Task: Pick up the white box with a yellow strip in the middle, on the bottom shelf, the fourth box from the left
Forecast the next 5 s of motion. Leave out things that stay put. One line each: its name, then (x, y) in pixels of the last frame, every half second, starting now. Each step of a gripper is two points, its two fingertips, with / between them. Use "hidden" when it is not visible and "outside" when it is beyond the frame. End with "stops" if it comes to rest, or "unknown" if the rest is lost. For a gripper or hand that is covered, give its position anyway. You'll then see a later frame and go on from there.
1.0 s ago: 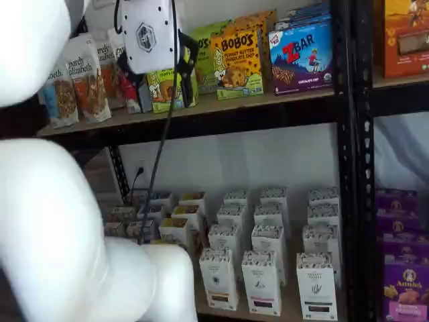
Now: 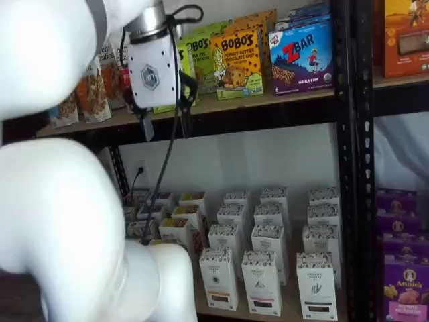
gripper: (151, 134)/(187, 131) (160, 156)/(192, 151) (165, 172)/(196, 169) (171, 185)/(200, 182) (176, 191)/(204, 188) (176, 201)/(203, 199) (178, 207)/(204, 206) (179, 216)/(205, 215) (183, 226)/(208, 224) (186, 234)/(210, 233) (189, 240)/(212, 239)

